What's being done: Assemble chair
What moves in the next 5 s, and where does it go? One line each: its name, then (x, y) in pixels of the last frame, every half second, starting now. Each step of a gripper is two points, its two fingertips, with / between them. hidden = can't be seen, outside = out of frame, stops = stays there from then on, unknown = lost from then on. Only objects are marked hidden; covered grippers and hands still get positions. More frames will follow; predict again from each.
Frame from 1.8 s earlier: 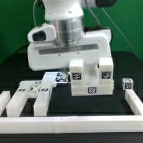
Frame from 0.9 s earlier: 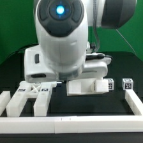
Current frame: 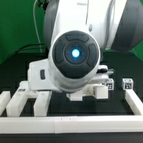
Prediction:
white chair seat with legs: (85, 87) (84, 87) (82, 88) (80, 88) (80, 88) (80, 87) (79, 86) (79, 87) stops
gripper: (66, 83)/(67, 83) (64, 87)/(66, 87) (64, 86)/(65, 86) (59, 87)/(69, 86) (53, 87)/(75, 86) (53, 87)/(75, 86) (52, 84)/(74, 82) (51, 77)/(75, 75) (49, 81)/(74, 78) (36, 71)/(61, 68) (33, 75)/(58, 74)

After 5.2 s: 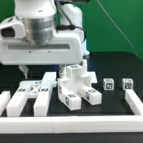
white chair seat with legs: (79, 87) (79, 87) (78, 87) (78, 87) (79, 87) (79, 87) (79, 87) (80, 87) (82, 87) stops
white chair backrest frame: (31, 97) (31, 97) (31, 97) (31, 97) (31, 97) (31, 97) (31, 97) (31, 97) (31, 97) (29, 97) (28, 94)
gripper: (31, 79)/(55, 79) (31, 96)/(56, 96) (30, 100)/(54, 100) (27, 93)/(51, 93) (26, 94)/(50, 94) (28, 90)/(52, 89) (21, 94)/(46, 93) (25, 99)/(50, 98) (27, 102)/(51, 100) (32, 101)/(46, 100) (34, 101)/(44, 100)

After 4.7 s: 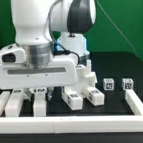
white chair backrest frame: (27, 98) (28, 91) (28, 85) (35, 65) (40, 66) (55, 59) (70, 53) (82, 51) (82, 54) (80, 57) (78, 61)
gripper: (34, 101)/(44, 100) (34, 101)/(44, 100) (35, 85)/(45, 84) (43, 63)/(54, 62) (49, 64)/(60, 63) (70, 44)/(80, 44) (78, 49)/(88, 48) (96, 48)/(106, 48) (93, 50)/(103, 50) (91, 54)/(100, 53) (91, 57)/(99, 57)

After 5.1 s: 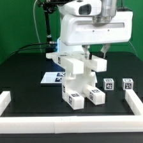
white chair seat with legs: (83, 87) (80, 86) (78, 88) (77, 89) stops
white chair backrest frame: (78, 62) (76, 69) (74, 71) (72, 72) stops
gripper: (91, 59)/(99, 58) (88, 66)/(97, 65) (86, 71)/(95, 70) (84, 71)/(93, 70) (78, 72)/(99, 70) (78, 72)/(99, 70) (81, 63)/(103, 62) (104, 46)/(126, 46) (105, 52)/(127, 52) (118, 66)/(139, 67) (121, 71)/(141, 71)

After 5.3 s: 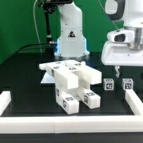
white tagged cube nut: (128, 84) (128, 84) (129, 84) (126, 73) (118, 53) (113, 48) (107, 44) (94, 46) (86, 54) (85, 57) (81, 59)
gripper: (122, 78)/(142, 78) (121, 83)/(141, 84) (127, 83)/(135, 83) (127, 83)/(135, 83) (113, 51)/(122, 50) (110, 47)/(119, 47) (99, 40)/(108, 40) (93, 41)/(102, 40) (81, 54)/(89, 53) (81, 56)/(89, 55) (76, 58)/(84, 57)

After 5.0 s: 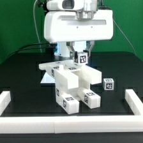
white tagged cube nut: (81, 59) (83, 57) (85, 55) (85, 56) (84, 60) (83, 60) (83, 60) (83, 60) (83, 60) (84, 60) (86, 60)
gripper: (76, 58)/(84, 57) (80, 56)/(88, 55) (80, 54)/(89, 53) (78, 59)/(87, 58) (78, 59)/(87, 58) (75, 59)/(90, 58) (73, 60)/(92, 58) (73, 59)/(93, 55) (75, 61)/(95, 57) (79, 60)/(91, 58) (80, 60)/(90, 59)

